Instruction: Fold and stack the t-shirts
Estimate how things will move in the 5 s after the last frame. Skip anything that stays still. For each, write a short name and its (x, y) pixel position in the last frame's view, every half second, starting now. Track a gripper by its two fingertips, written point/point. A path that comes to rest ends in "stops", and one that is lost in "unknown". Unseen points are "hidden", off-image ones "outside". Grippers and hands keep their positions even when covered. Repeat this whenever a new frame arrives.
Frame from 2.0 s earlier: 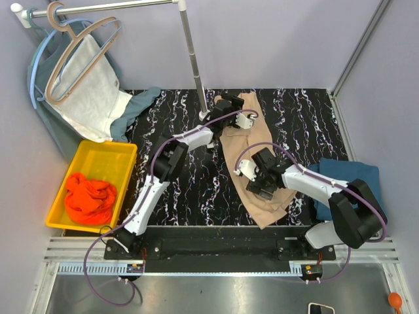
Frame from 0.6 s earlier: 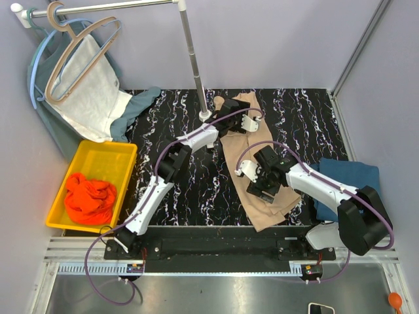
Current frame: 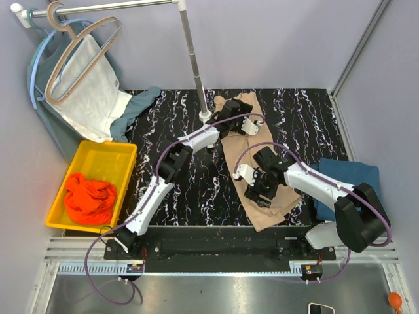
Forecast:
tan t-shirt: (255, 163) (255, 163) (254, 164) (253, 162) (249, 161) (244, 160) stops
robot's left gripper: (239, 102)/(235, 119) (239, 102)/(235, 119) (237, 104)/(233, 121) (238, 104)/(234, 121) (244, 100)/(238, 116) (245, 100)/(239, 115) (244, 98)/(239, 114) (242, 95)/(238, 110) (225, 70)/(227, 89) (180, 114)/(189, 137) (175, 139)/(183, 160)
robot's right gripper: (260, 206)/(264, 191) (255, 208)/(257, 195) (259, 207)/(262, 194) (255, 204)/(258, 192) (247, 206)/(248, 193) (239, 209)/(240, 195) (239, 208)/(240, 194) (240, 203)/(243, 187) (244, 191)/(251, 171) (252, 193)/(262, 174) (246, 213)/(252, 192)

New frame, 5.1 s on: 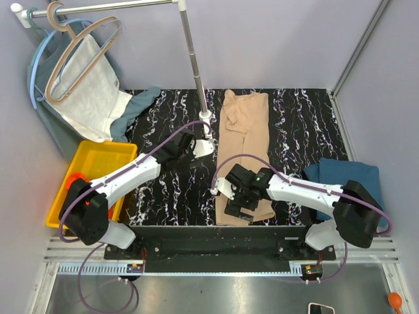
tan t-shirt: (244, 160) (244, 160) (244, 160) (244, 160) (244, 158) (243, 157) (241, 161) (241, 156) (241, 146) (242, 144) (244, 141)
robot's left gripper: (176, 140)/(184, 161) (176, 139)/(184, 159) (176, 142)/(183, 163) (175, 146)/(182, 166) (175, 146)/(183, 166) (175, 147)/(182, 167) (165, 138)/(175, 158) stops
robot's right gripper: (244, 218)/(249, 197) (242, 225)/(245, 204) (244, 226)/(246, 206) (244, 225)/(246, 204) (244, 220)/(245, 201) (241, 207)/(241, 207) (238, 216)/(238, 216) (236, 199)/(236, 199) (244, 169)/(244, 169) (247, 157)/(247, 157) (247, 153)/(248, 150)

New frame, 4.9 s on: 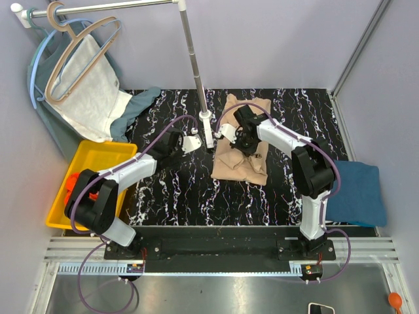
robot's left gripper: (165, 139)/(175, 158) (165, 140)/(175, 159) (165, 140)/(175, 159) (177, 137)/(187, 157) (207, 158)/(211, 178) (212, 161)/(216, 181) (214, 164)/(217, 181) (218, 165)/(220, 178) (221, 170)/(221, 170) (220, 174)/(220, 175) (216, 173)/(216, 174)
robot's right gripper: (247, 154)/(247, 154) (247, 146)/(249, 138) (248, 137)/(251, 130) (259, 156)/(270, 138) (265, 182)/(275, 165) (263, 184)/(272, 168) (263, 187)/(273, 171) (270, 195)/(278, 178) (268, 194)/(276, 177) (260, 189)/(266, 172) (257, 187)/(263, 171)

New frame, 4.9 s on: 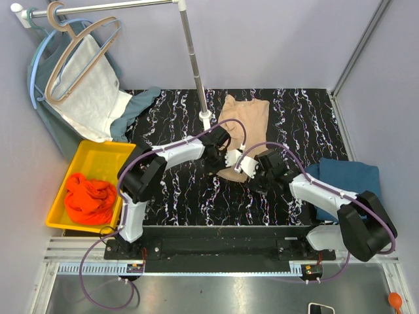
tan t-shirt: (242, 141) (241, 142) (240, 143) (239, 146) (241, 153) (248, 164) (249, 168) (249, 168) (248, 166) (250, 163) (254, 158)
robot's left gripper: (216, 174)/(217, 174) (217, 177)/(217, 177) (218, 179)/(218, 180) (215, 181)/(215, 181) (216, 186)/(216, 186) (214, 194)/(214, 194) (207, 194)/(207, 195) (209, 180)/(209, 180) (225, 153)/(225, 153) (235, 141)/(235, 141) (240, 134)/(240, 135)
robot's right gripper: (257, 187)/(263, 170) (256, 196)/(261, 180) (255, 195)/(259, 179) (255, 189)/(256, 181) (259, 192)/(259, 192) (259, 208)/(259, 208) (254, 209)/(254, 209) (256, 188)/(256, 188) (262, 178)/(262, 178) (270, 166)/(270, 166) (272, 161)/(272, 161)

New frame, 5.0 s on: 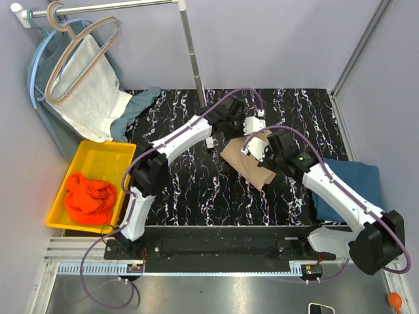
tan t-shirt: (254, 158) (258, 152) (262, 150) (265, 146) (268, 143) (269, 142) (269, 142) (270, 140) stops
robot's left gripper: (239, 135)/(239, 136) (242, 128)/(242, 129) (249, 128)/(249, 128) (255, 124)/(255, 124) (256, 113)/(256, 129) (252, 104)/(254, 122) (245, 100)/(250, 117) (241, 99)/(246, 116) (241, 99)/(246, 117) (237, 98)/(243, 117) (223, 105)/(232, 124)
robot's right gripper: (272, 162)/(272, 162) (275, 157)/(275, 157) (281, 154)/(281, 154) (290, 149)/(290, 149) (293, 150)/(293, 150) (292, 150)/(296, 143) (298, 144)/(306, 135) (298, 135)/(307, 126) (297, 132)/(306, 124) (297, 131)/(308, 122) (284, 122)/(302, 112)

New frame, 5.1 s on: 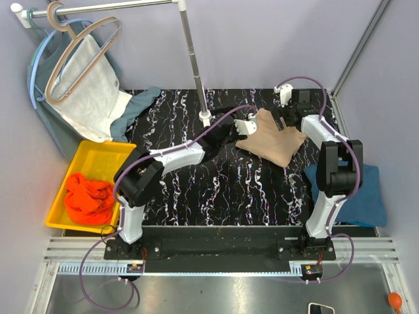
tan t-shirt: (271, 137) (271, 137) (271, 135) (271, 135) (270, 135) (270, 135) (270, 136) (261, 143) (251, 153) (247, 163) (244, 168)
robot's left gripper: (221, 108)/(230, 127) (218, 110)/(227, 128) (218, 111)/(227, 129) (221, 107)/(231, 125) (232, 99)/(243, 117) (244, 112)/(253, 129) (246, 123)/(252, 141) (240, 136)/(244, 155) (229, 150)/(234, 169) (224, 165)/(228, 186) (223, 156)/(229, 177)
robot's right gripper: (280, 124)/(298, 115) (272, 123)/(289, 115) (272, 122)/(288, 115) (280, 112)/(299, 105) (284, 125)/(304, 124) (285, 142)/(305, 140) (287, 141)/(308, 139) (292, 147)/(314, 143) (279, 149)/(298, 149) (273, 144)/(290, 145) (272, 151)/(288, 151)

